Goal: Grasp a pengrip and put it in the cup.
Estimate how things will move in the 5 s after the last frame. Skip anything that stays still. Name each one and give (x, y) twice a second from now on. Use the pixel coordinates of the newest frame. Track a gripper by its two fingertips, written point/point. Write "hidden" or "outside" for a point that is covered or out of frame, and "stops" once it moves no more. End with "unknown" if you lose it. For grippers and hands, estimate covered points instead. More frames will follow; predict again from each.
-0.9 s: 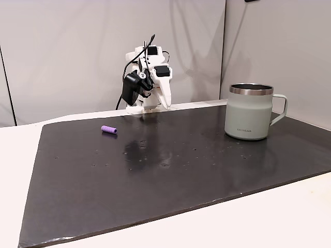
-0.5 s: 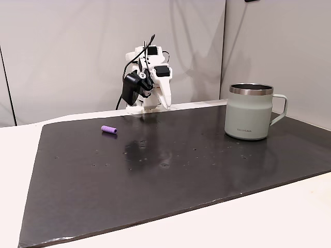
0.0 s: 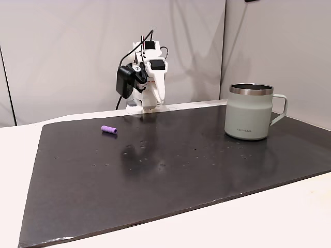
purple pen grip: (109, 130) (109, 130) (109, 130) (109, 130) (109, 130) (109, 130) (113, 113) (139, 83) (187, 62) (236, 68) (255, 79)
white robot gripper: (162, 100)/(161, 103) (148, 79)/(147, 81) (119, 93)/(128, 92) (90, 106)/(109, 103) (100, 133)/(114, 123) (107, 135)/(116, 129) (112, 117)/(117, 112) (140, 84)/(141, 82) (190, 62)/(186, 61) (242, 68)/(234, 68) (261, 79)/(251, 78)

